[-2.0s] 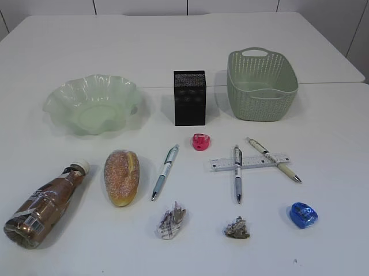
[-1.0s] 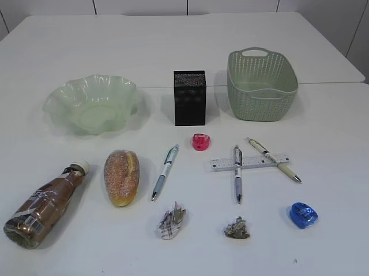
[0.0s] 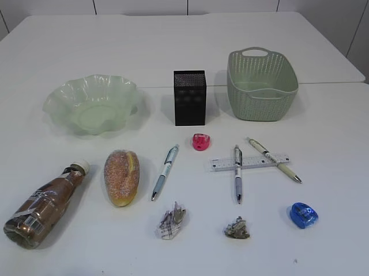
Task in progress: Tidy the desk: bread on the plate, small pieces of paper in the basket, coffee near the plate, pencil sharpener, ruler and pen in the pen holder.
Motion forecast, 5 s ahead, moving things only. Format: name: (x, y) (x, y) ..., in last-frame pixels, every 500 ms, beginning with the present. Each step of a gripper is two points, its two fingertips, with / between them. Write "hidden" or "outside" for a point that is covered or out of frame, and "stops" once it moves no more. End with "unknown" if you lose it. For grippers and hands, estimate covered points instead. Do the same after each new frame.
robot's left gripper: outside outside outside outside (40, 121)/(80, 111) (82, 132)/(118, 127) (94, 156)/(131, 152) (106, 153)/(142, 149) (102, 152)/(137, 151) (108, 163)/(143, 162) (113, 172)/(143, 172)

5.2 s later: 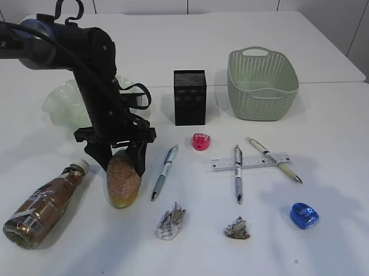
sugared bread roll: (124, 179) (132, 180) (136, 165) (134, 114) (114, 66) (96, 45) (90, 69) (98, 96) (98, 102) (96, 105) (90, 107)
robot's left gripper: (116, 172)/(140, 172) (123, 172)/(136, 172) (133, 160)/(146, 158) (131, 110)/(145, 108) (95, 48)/(110, 50) (85, 23)/(100, 25) (82, 60)/(95, 60) (90, 90)/(103, 89) (90, 93)/(107, 91) (83, 97)/(109, 96) (78, 97)/(104, 97)

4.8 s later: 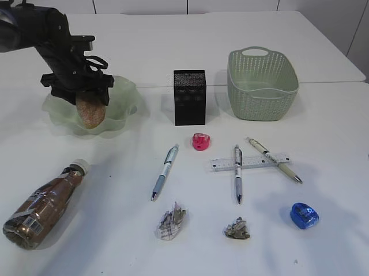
sugared bread roll: (91, 108) (89, 105) (95, 106) (99, 106) stops
robot's left gripper: (78, 100)/(104, 99) (75, 96)/(101, 96) (78, 94)/(107, 93) (74, 87)/(104, 86) (47, 77)/(79, 77) (30, 23)/(64, 19) outside/(11, 6) outside outside stops
robot's right gripper: outside outside outside outside outside (361, 187)/outside (331, 214)/(365, 215) (295, 237)/(327, 229) (249, 223)/(278, 209) (238, 222)/(266, 211) (236, 213)/(263, 202)

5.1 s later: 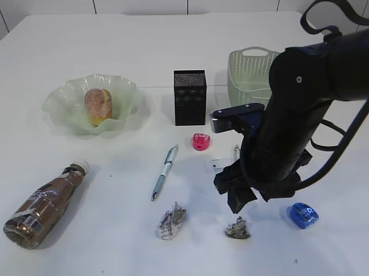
small dark crumpled paper: (237, 229) (237, 229) (237, 229) (237, 229) (237, 229) (237, 229) (239, 234) (243, 237) (241, 227) (210, 154) (214, 80)
robot's right gripper: (233, 210)/(261, 199) (233, 219)/(259, 208) (225, 236)/(251, 222) (223, 237)/(249, 224) (224, 242)/(249, 228) (227, 237)/(243, 229) (233, 233)/(237, 231) (245, 244)/(246, 244) (247, 236)/(248, 235) (204, 151)/(204, 151) (209, 77)/(210, 77)

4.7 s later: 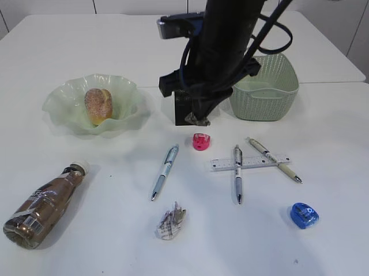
small dark crumpled paper: (197, 118) (227, 50) (243, 44) (254, 45) (259, 54) (258, 59) (256, 59) hidden hidden hidden hidden
robot's right gripper: (199, 112)/(200, 112) (230, 45)/(231, 45) (257, 35)/(257, 35) (257, 45)/(258, 45) (265, 51)/(266, 51) (261, 56)/(261, 56) (255, 58)/(269, 58) (258, 54)/(279, 55) (264, 15)/(286, 17) (272, 19)/(297, 22) (220, 75)/(246, 70)

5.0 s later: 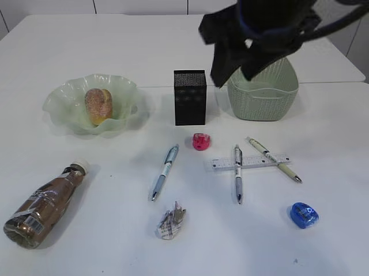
larger crumpled printed paper: (171, 222) (171, 222) (171, 222) (171, 222) (171, 222) (171, 222) (172, 222) (174, 223) (178, 225) (181, 228) (178, 222)
robot's right gripper: (220, 75)/(246, 70) (204, 161)/(232, 148) (183, 205)/(212, 186) (168, 212)/(196, 195) (149, 210)/(179, 195) (159, 221)/(189, 204) (157, 223)/(187, 206) (159, 230)/(189, 213) (159, 231)/(187, 215) (168, 237)/(187, 226) (174, 228)/(181, 224)

